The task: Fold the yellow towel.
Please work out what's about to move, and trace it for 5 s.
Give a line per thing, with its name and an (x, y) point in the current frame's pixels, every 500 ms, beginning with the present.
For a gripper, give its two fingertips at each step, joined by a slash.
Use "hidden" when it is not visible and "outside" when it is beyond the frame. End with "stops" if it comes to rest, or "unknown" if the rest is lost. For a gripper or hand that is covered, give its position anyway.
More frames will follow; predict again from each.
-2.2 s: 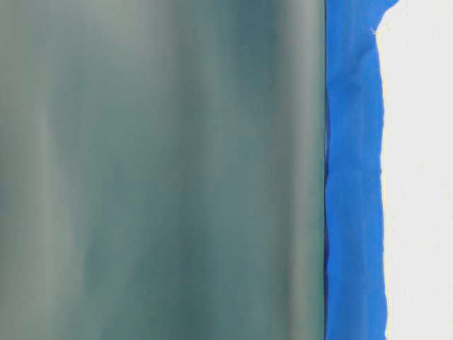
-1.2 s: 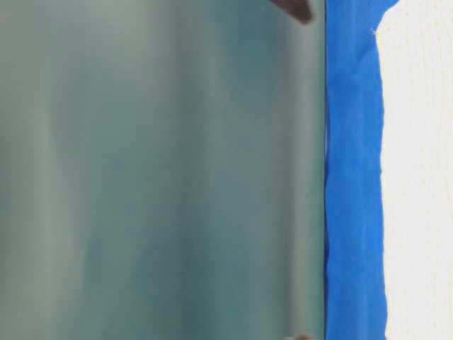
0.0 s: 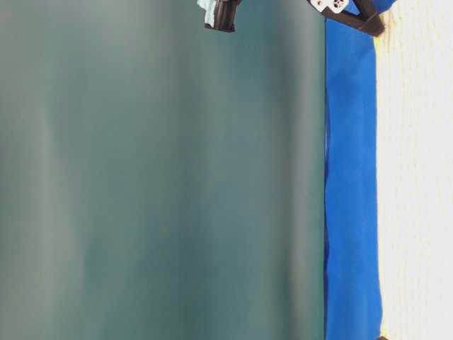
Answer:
yellow striped towel: (429, 174) (419, 174) (416, 174) (433, 174) (443, 174) (448, 174) (448, 174) (449, 174) (449, 174) (448, 174) (438, 174)
right gripper: (380, 34)/(383, 30) (346, 33)/(350, 30) (347, 29)/(350, 25) outside outside outside outside outside outside outside outside
left gripper: (382, 337)/(386, 339) (350, 332)/(357, 336) (348, 334)/(355, 338) outside outside outside outside outside outside outside outside

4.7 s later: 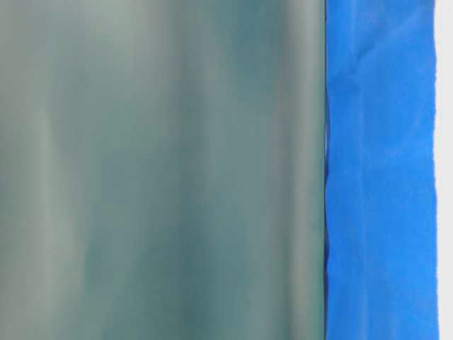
yellow striped towel: (447, 174) (431, 175) (414, 177) (396, 189) (377, 203) (363, 178) (353, 115) (351, 56) (366, 35) (387, 43) (410, 119)
right gripper: outside outside outside outside (282, 76)/(286, 72) (268, 98)/(272, 93) (252, 123)/(255, 119) (252, 123)/(256, 119) (267, 101)/(270, 96) (283, 89)/(286, 85) (292, 159)/(296, 154)
left gripper: outside outside outside outside outside outside (257, 95)/(272, 104) (262, 10)/(280, 17) (295, 0)/(312, 0) (347, 12)/(362, 14) (429, 79)/(446, 91)

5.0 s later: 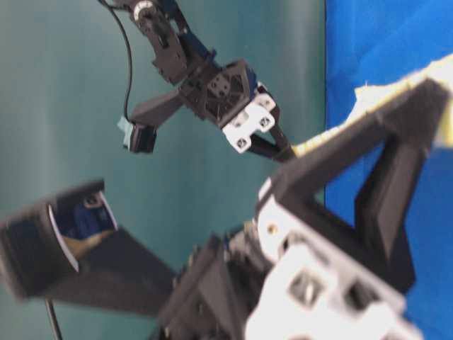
yellow striped towel: (411, 120) (411, 152) (411, 163) (428, 178) (428, 178) (428, 178) (428, 178) (428, 178) (428, 178) (424, 178) (413, 178)
right gripper: (292, 160)/(296, 155) (301, 194)/(304, 190) (303, 199)/(307, 195) (279, 191)/(284, 186) (272, 160)/(277, 155) (265, 128)/(271, 123) (302, 125)/(308, 120) (360, 139)/(364, 134) (366, 142)/(370, 136) (359, 140)/(363, 135) (339, 134)/(343, 129)
left gripper: (430, 80)/(447, 93) (452, 168)/(452, 181) (447, 178)/(452, 207) (369, 240)/(402, 270) (326, 244)/(350, 265) (283, 248)/(298, 260) (302, 233)/(312, 240) (352, 213)/(360, 217) (359, 214)/(365, 218) (351, 213)/(356, 217) (322, 212)/(327, 214)

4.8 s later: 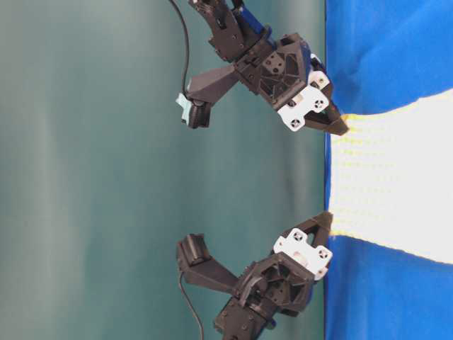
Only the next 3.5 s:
yellow striped towel: (415, 178) (409, 178) (403, 176) (421, 174) (440, 169) (444, 176) stops
right gripper: (344, 135)/(348, 130) (331, 132)/(335, 128) (336, 121)/(342, 115) (378, 101)/(387, 92) (444, 87)/(451, 75) (452, 83)/(452, 71) (432, 84)/(434, 62) (317, 25)/(328, 15)
left gripper: (328, 212)/(333, 215) (314, 211)/(319, 214) (329, 224)/(335, 229) (377, 237)/(387, 243) (444, 245)/(452, 251) (452, 246)/(452, 259) (429, 255)/(433, 284) (312, 331)/(323, 338)

